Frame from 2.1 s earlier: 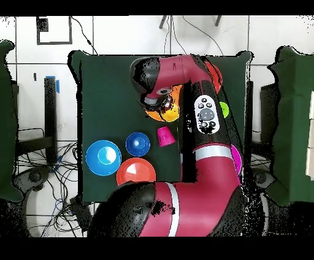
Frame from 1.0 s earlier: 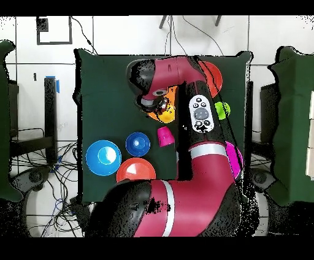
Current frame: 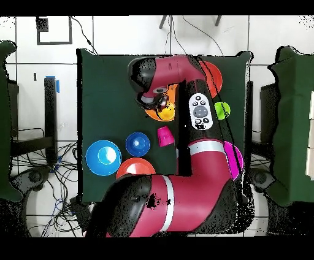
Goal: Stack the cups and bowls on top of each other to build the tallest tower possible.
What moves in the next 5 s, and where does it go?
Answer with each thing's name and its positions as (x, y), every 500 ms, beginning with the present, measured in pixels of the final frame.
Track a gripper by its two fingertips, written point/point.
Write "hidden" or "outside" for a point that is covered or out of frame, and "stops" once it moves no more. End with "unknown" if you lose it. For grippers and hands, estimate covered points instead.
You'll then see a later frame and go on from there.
yellow cup: (166, 111) (165, 107) (163, 104) (162, 102) (160, 100) (160, 100) (158, 100) (156, 100) (161, 101) (164, 99) (164, 98)
gripper: (158, 109)/(158, 109) (156, 104)/(156, 104) (155, 101)/(155, 101) (154, 99)/(154, 99) (153, 96)/(153, 96) (153, 96)/(153, 96) (151, 97)/(151, 97) (149, 98)/(149, 98) (154, 99)/(154, 99) stops

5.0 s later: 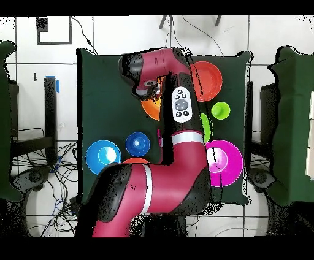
gripper: (155, 98)/(155, 98) (155, 99)/(155, 99) (156, 99)/(156, 99) (157, 98)/(157, 98) (153, 96)/(161, 96) (153, 92)/(162, 92) (153, 92)/(162, 92) (153, 92)/(162, 92) (152, 93)/(161, 93) (148, 91)/(158, 92) (133, 107)/(143, 108)

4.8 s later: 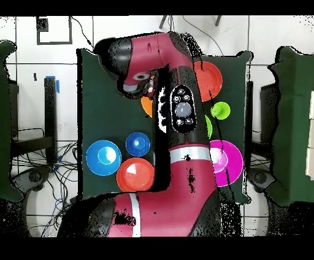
gripper: (141, 98)/(151, 98) (126, 117)/(137, 119) (128, 139)/(138, 142) (141, 150)/(152, 154) (158, 147)/(168, 152) (174, 144)/(184, 149) (184, 138)/(193, 142) (185, 136)/(194, 139) (181, 137)/(190, 141) (182, 135)/(192, 138) (188, 135)/(198, 139)

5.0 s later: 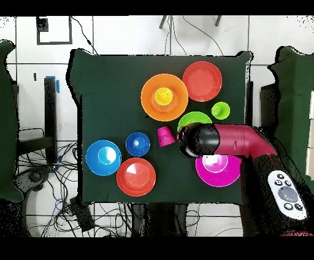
gripper: (188, 135)/(198, 139) (183, 140)/(193, 142) (172, 142)/(182, 141) (174, 140)/(184, 136) (175, 134)/(185, 129) (179, 131)/(189, 125) (182, 128)/(191, 123) (183, 128)/(192, 123) (184, 129)/(193, 123) (186, 131)/(195, 125) (187, 131)/(196, 126)

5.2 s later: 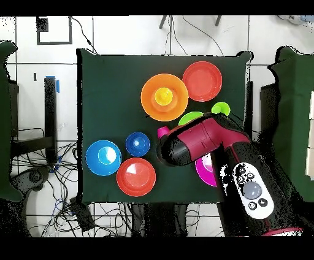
gripper: (187, 131)/(196, 126) (186, 131)/(194, 126) (187, 133)/(195, 128) (188, 134)/(196, 129) (194, 141)/(203, 137) (197, 152)/(206, 149) (194, 158)/(203, 155) (189, 163)/(198, 160) (185, 167)/(194, 163) (185, 164)/(194, 161) (186, 161)/(195, 158)

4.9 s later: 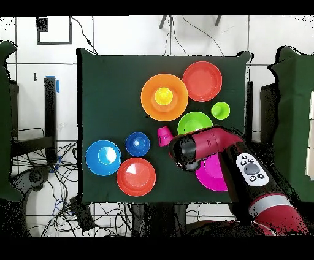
gripper: (186, 162)/(195, 159) (187, 161)/(195, 158) (188, 161)/(197, 158) (195, 160)/(204, 156) (199, 159)/(208, 155) (203, 161)/(212, 158) (209, 166)/(219, 166) (208, 167)/(218, 167) (204, 166)/(214, 168) (204, 169)/(214, 171) (202, 167)/(212, 169)

